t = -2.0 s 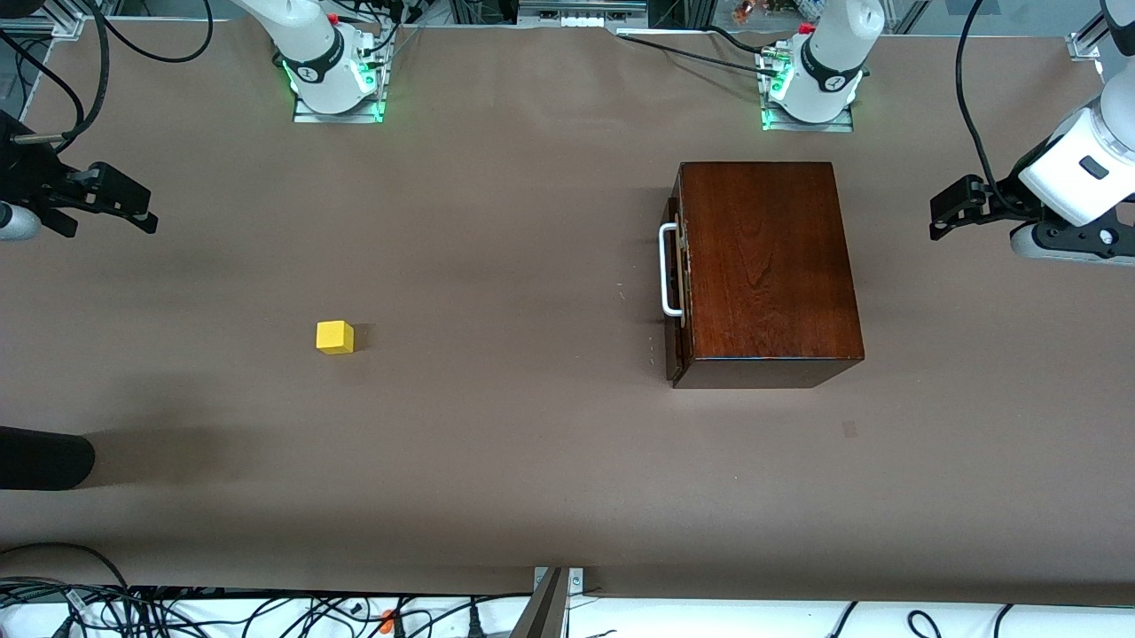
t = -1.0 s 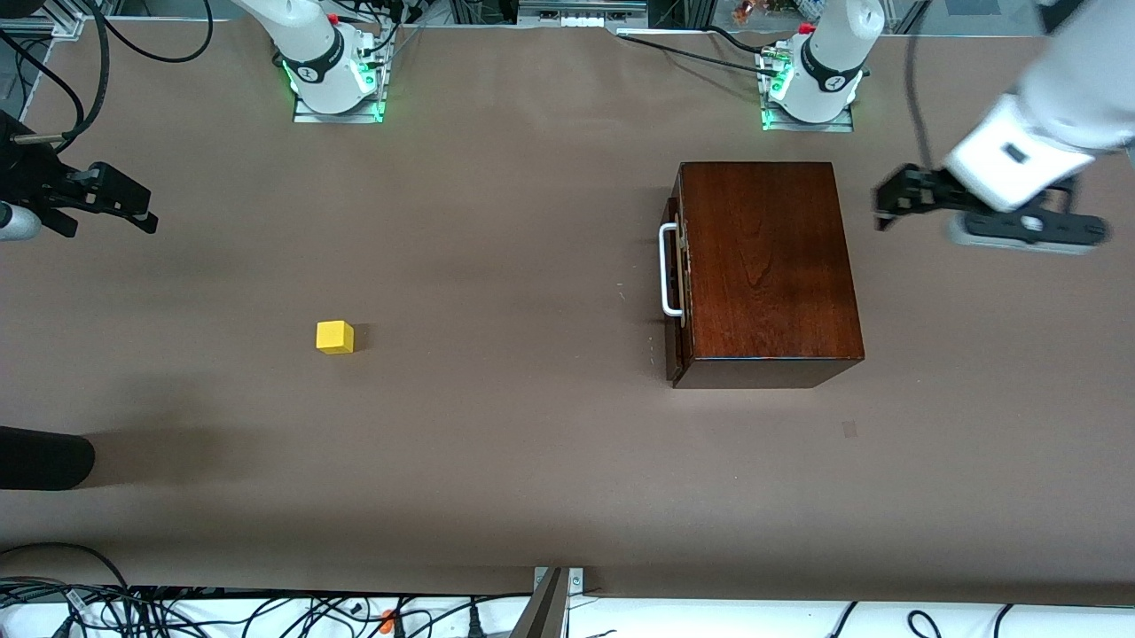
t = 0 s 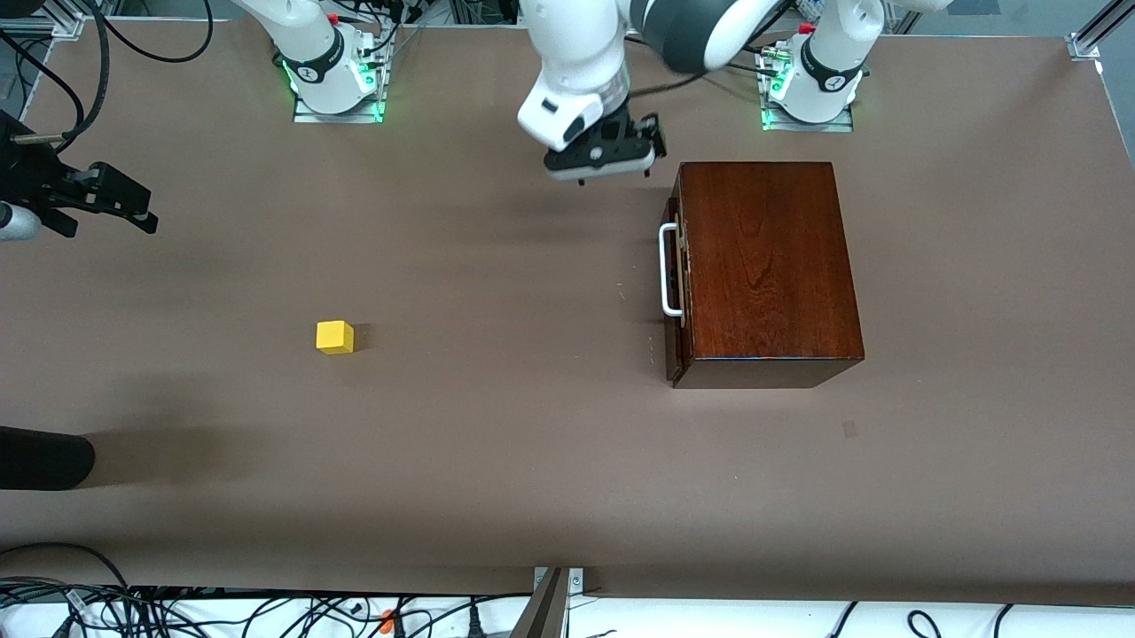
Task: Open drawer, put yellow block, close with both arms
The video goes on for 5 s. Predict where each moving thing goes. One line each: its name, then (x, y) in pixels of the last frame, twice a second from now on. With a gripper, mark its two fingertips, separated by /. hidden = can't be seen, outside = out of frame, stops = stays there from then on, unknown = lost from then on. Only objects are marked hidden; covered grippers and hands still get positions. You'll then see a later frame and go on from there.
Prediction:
wooden drawer with white handle: (748, 273) (748, 273) (748, 273) (748, 273) (748, 273) (748, 273) (748, 273) (744, 273) (722, 273) (705, 273) (688, 273)
robot's left gripper: (584, 177)/(644, 169) (590, 231)/(643, 224) (608, 258)/(657, 252) (613, 266)/(661, 260) (619, 274)/(667, 266) (622, 280)/(669, 271) (618, 282)/(666, 273) (613, 286)/(661, 275) (587, 286)/(635, 276) (573, 284)/(621, 275) (554, 285)/(602, 276)

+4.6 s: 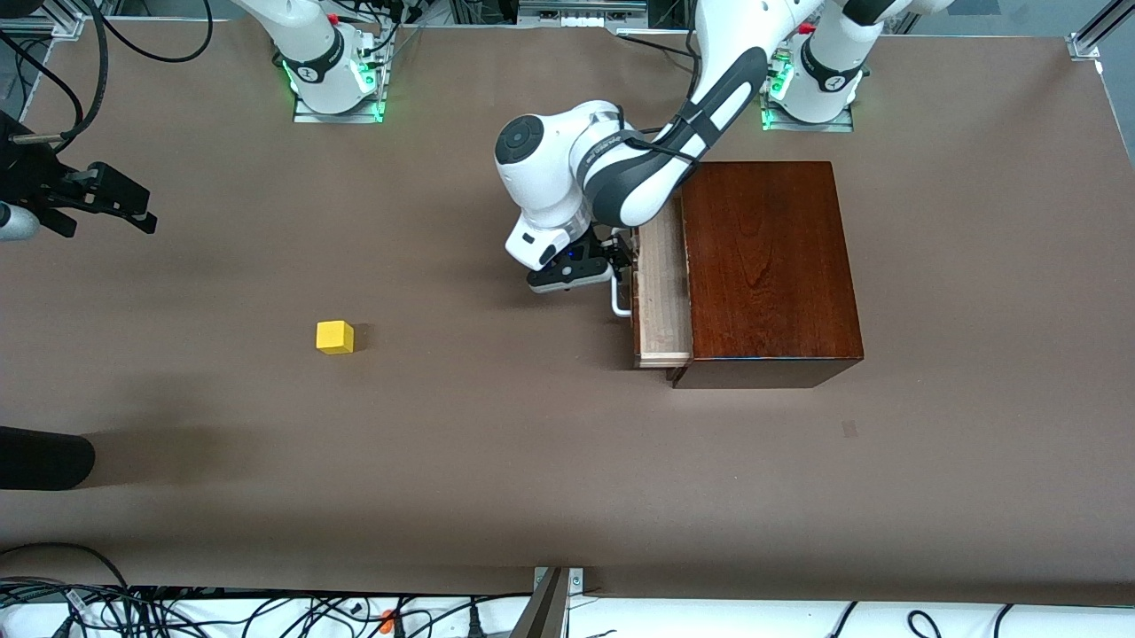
wooden drawer with white handle: (701, 273) (683, 273) (667, 273) (654, 274) stops
robot's left gripper: (568, 284)/(615, 275) (551, 285)/(599, 276) (539, 284)/(587, 275) (515, 283)/(563, 276) (512, 260)/(567, 252) (648, 249)/(715, 241) (817, 250)/(886, 239) (909, 224)/(979, 221) (942, 210)/(1015, 210) stops
robot's right gripper: (77, 230)/(150, 227) (76, 230)/(150, 227) (76, 230)/(150, 227) (76, 230)/(150, 227) (77, 230)/(150, 227) (77, 230)/(150, 227) (77, 230)/(150, 227) (77, 230)/(150, 227) (83, 235)/(155, 232) (123, 261)/(191, 256) (210, 319)/(269, 312)

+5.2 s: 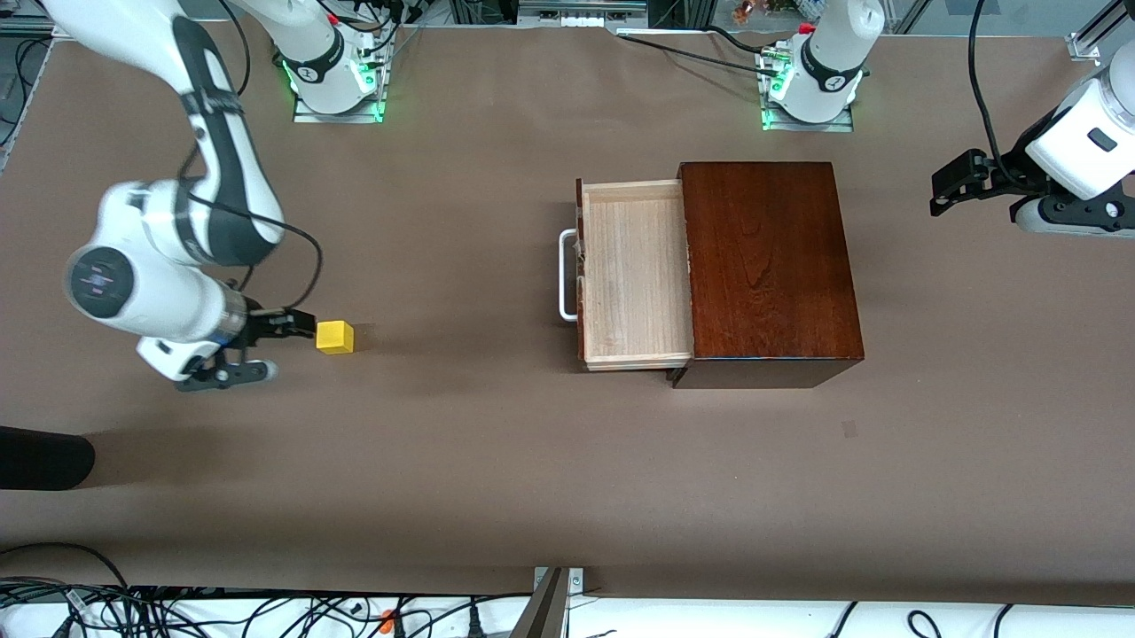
yellow block: (335, 337) (335, 337) (335, 337) (348, 341) (435, 312) (554, 259) (617, 241) (612, 256) (609, 263) stops
robot's right gripper: (252, 339)/(305, 332) (304, 338)/(350, 332) (315, 335)/(351, 331) (329, 341)/(355, 335) (415, 320)/(440, 300) (545, 267)/(561, 241) (612, 255)/(620, 229) (603, 271)/(609, 246) (600, 276)/(605, 252) (598, 281)/(603, 256) (598, 290)/(605, 254)

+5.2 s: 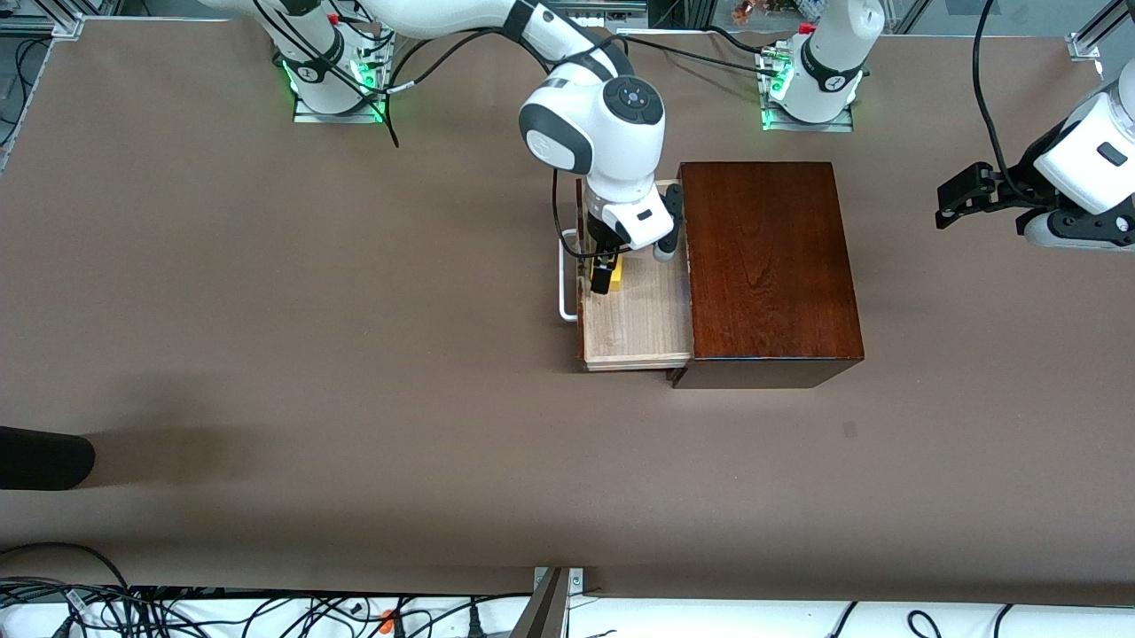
yellow block: (607, 271) (607, 271) (607, 271) (607, 271) (607, 271) (607, 271) (607, 271) (612, 270) (634, 268) (660, 269) (679, 269)
wooden drawer with white handle: (649, 275) (649, 275) (649, 275) (649, 275) (649, 275) (649, 275) (649, 275) (654, 274) (676, 274) (702, 274) (727, 273)
robot's left gripper: (941, 221)/(1016, 226) (939, 222)/(1013, 227) (839, 228)/(904, 245) (650, 193)/(701, 235) (569, 189)/(582, 237) (553, 216)/(553, 261) (564, 233)/(564, 277) (575, 237)/(576, 282) (601, 236)/(604, 282) (621, 238)/(626, 284) (654, 249)/(665, 295)
robot's right gripper: (599, 292)/(609, 250) (531, 289)/(560, 240) (249, 310)/(324, 265) (124, 242)/(204, 212) (123, 215)/(198, 203) (103, 218)/(177, 210) (107, 226)/(181, 218) (98, 226)/(172, 219) stops

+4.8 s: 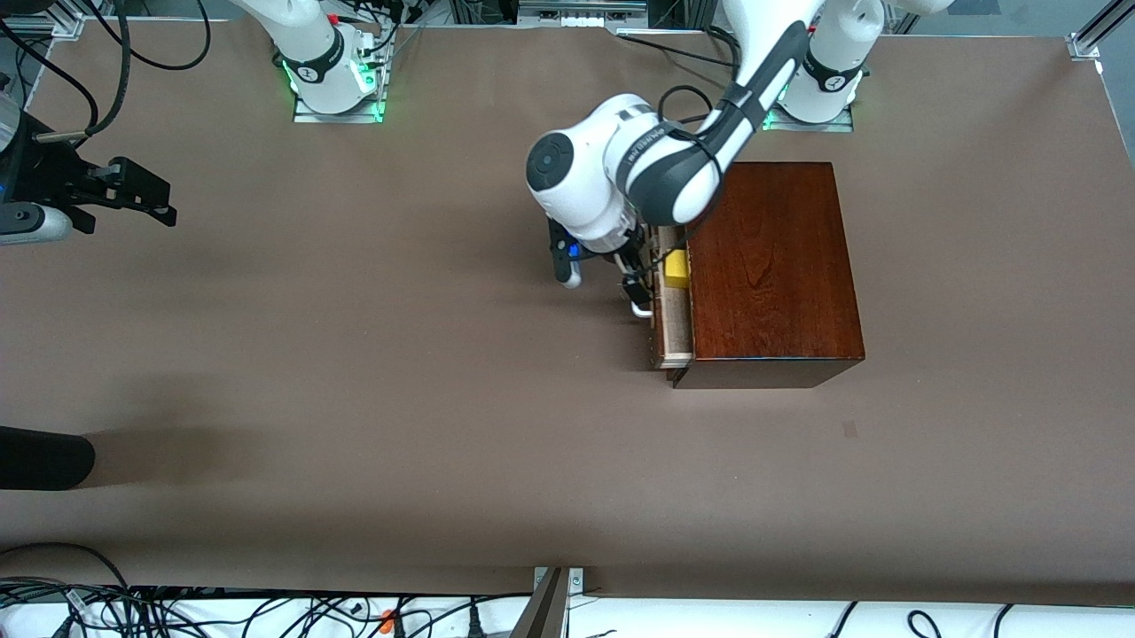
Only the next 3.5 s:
wooden drawer with white handle: (720, 273) (736, 273) (748, 273) stops
robot's left gripper: (641, 245)/(650, 291) (662, 250)/(675, 295) (654, 249)/(675, 292) (583, 240)/(633, 255) (653, 221)/(723, 209) (827, 215)/(898, 193) (937, 210)/(1010, 205) (931, 223)/(1003, 220)

